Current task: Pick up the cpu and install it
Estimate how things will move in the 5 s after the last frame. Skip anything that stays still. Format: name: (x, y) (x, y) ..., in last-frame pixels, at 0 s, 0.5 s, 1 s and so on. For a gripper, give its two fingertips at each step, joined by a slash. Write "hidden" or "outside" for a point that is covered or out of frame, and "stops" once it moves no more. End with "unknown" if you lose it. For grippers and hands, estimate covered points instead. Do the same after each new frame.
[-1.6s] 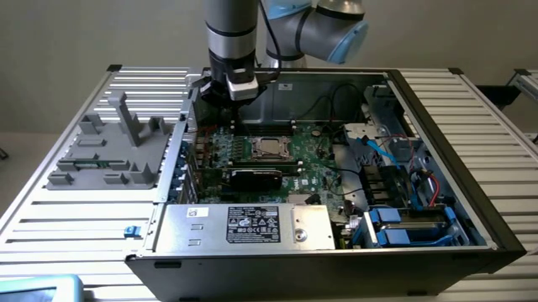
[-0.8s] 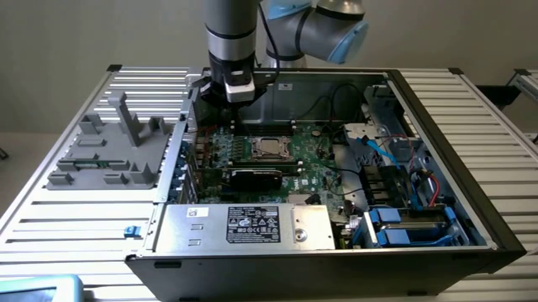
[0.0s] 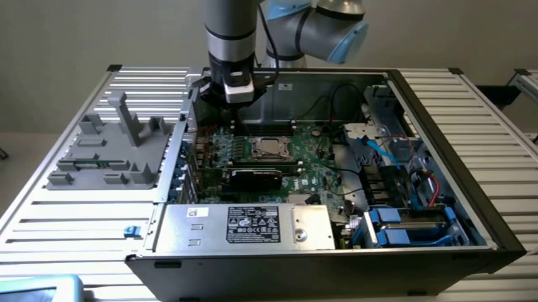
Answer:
thin metal CPU socket lever: (246, 129) (246, 129) (247, 129) (247, 129) (248, 128) (249, 128) (250, 128) (252, 127) (255, 127) (261, 128) (261, 128)
gripper: (234, 117)/(234, 117) (233, 118)/(233, 118) (233, 118)/(234, 118) (234, 118)/(234, 118) (236, 118)/(236, 118) (239, 117)/(239, 117) (242, 116)/(242, 116) (245, 115)/(245, 115) (248, 115)/(248, 115) stops

